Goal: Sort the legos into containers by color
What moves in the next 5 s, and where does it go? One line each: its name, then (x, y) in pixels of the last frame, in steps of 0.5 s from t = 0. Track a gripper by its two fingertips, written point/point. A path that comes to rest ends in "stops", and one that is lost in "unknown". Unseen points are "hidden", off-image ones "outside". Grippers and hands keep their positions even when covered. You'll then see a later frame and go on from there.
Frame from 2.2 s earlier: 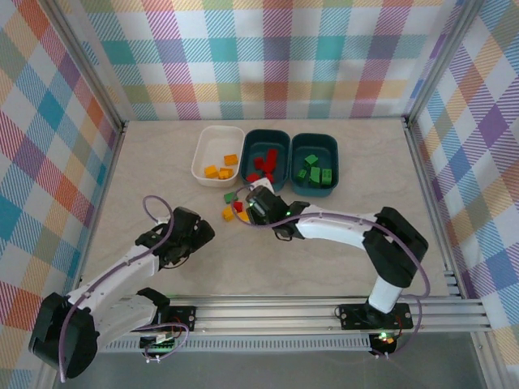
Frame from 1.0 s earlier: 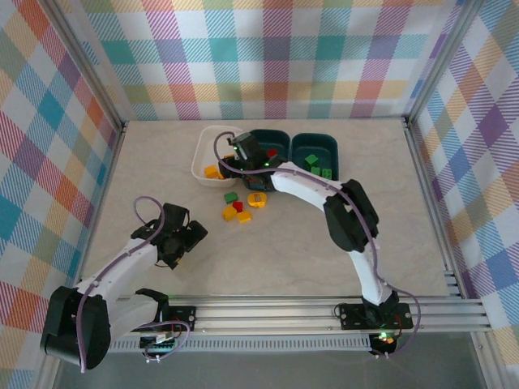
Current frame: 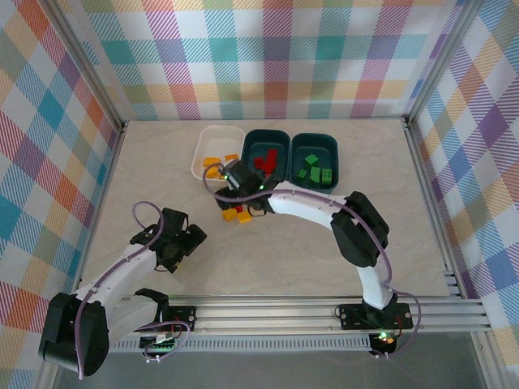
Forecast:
rounded orange lego brick: (229, 213) hidden hidden hidden hidden hidden hidden (222, 144) stops
robot's right gripper: (222, 195)/(240, 187) (221, 219)/(236, 209) (221, 218)/(231, 211) (216, 195)/(226, 190) (218, 163)/(229, 161) (228, 181)/(245, 177) (229, 201)/(245, 196) (224, 198)/(238, 194) (223, 205)/(235, 200) (224, 214)/(239, 205) (226, 215)/(237, 207)

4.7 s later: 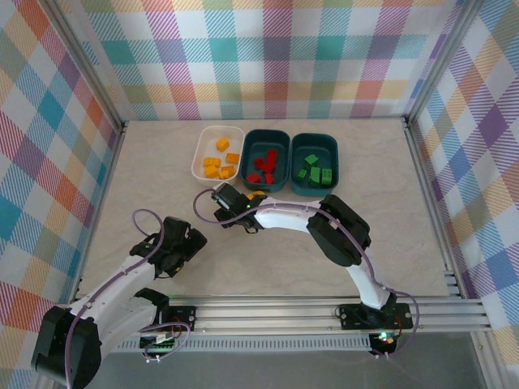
red lego brick: hidden hidden (233, 212) (233, 212) hidden hidden hidden (261, 169) stops
robot's left gripper: (179, 262)/(200, 242) (179, 263)/(200, 243) (183, 260)/(204, 242) (187, 257)/(208, 238) (182, 260)/(202, 240) (184, 260)/(206, 241) (206, 240)/(232, 227) (227, 224)/(251, 214) (234, 221)/(249, 215) (236, 220)/(246, 216) (233, 206)/(243, 201)
robot's right gripper: (223, 213)/(237, 204) (228, 214)/(234, 209) (247, 158)/(255, 156) (230, 203)/(244, 196) (229, 214)/(239, 208) (235, 197)/(241, 195) (260, 160)/(276, 159) (292, 186)/(311, 186) (306, 203)/(326, 204) (313, 200)/(333, 203) (312, 200)/(331, 204)

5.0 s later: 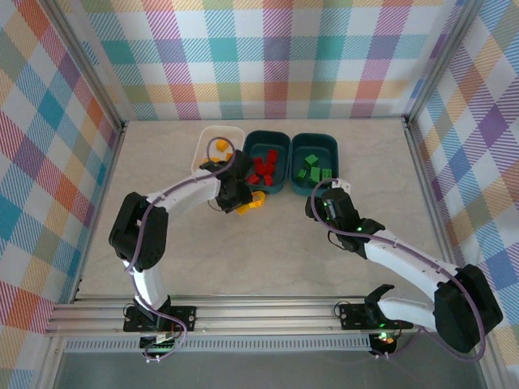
square orange lego brick: (242, 208) hidden hidden (217, 150) stops
green lego brick: hidden (230, 197) hidden hidden hidden hidden hidden (311, 185) stops
robot's left gripper: (233, 206)/(244, 202) (208, 160)/(222, 152) (209, 183)/(234, 175) (218, 204)/(238, 203) (223, 196)/(238, 195) (224, 200)/(235, 199) (283, 174)/(294, 173) (300, 169)/(321, 169) (255, 196)/(277, 201) (246, 198)/(268, 207) (246, 199)/(265, 206)
robot's right gripper: (312, 200)/(332, 204) (311, 203)/(331, 206) (311, 201)/(331, 204) (310, 205)/(329, 208) (309, 205)/(329, 208) (310, 204)/(329, 207) (333, 199)/(358, 213) (335, 199)/(359, 214) (330, 200)/(355, 214) (327, 202)/(352, 215) (327, 202)/(351, 216)

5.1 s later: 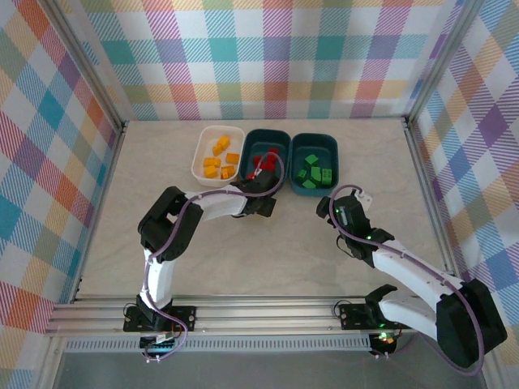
robot's left gripper: (247, 198)/(265, 204) (245, 202)/(261, 207) (219, 171)/(237, 171) (202, 162)/(224, 157) (192, 176)/(223, 169) (184, 187)/(214, 182) (168, 198)/(199, 198) (164, 191)/(191, 189) stops
robot's right gripper: (327, 202)/(351, 216) (326, 203)/(351, 216) (325, 203)/(349, 216) (325, 203)/(350, 216) (317, 200)/(341, 210) (302, 184)/(329, 184) (304, 200)/(331, 187) (311, 198)/(340, 186) (315, 197)/(345, 186) (338, 195)/(367, 191) (346, 185)/(373, 185)

